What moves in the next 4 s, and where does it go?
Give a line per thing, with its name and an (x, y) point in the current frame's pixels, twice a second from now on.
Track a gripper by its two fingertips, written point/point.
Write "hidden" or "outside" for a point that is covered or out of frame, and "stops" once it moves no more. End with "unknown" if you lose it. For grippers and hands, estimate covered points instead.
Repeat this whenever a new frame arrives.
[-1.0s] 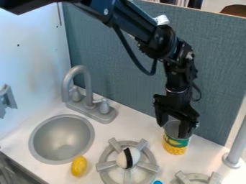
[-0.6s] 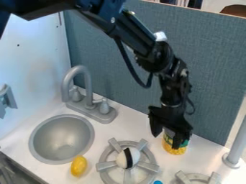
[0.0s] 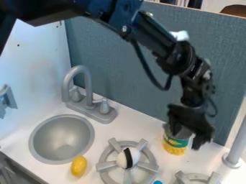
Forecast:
green and yellow corn can: (176, 138) (176, 138) (176, 138) (172, 135) (155, 127) (143, 124) (131, 121) (126, 120) (126, 120)
black robot gripper: (174, 134)/(195, 149) (178, 125)/(198, 139) (173, 131)/(193, 145) (165, 132)/(184, 145) (148, 122)/(167, 134) (136, 119)/(156, 130) (124, 116)/(144, 126) (101, 127)/(122, 137) (71, 146)/(92, 156)

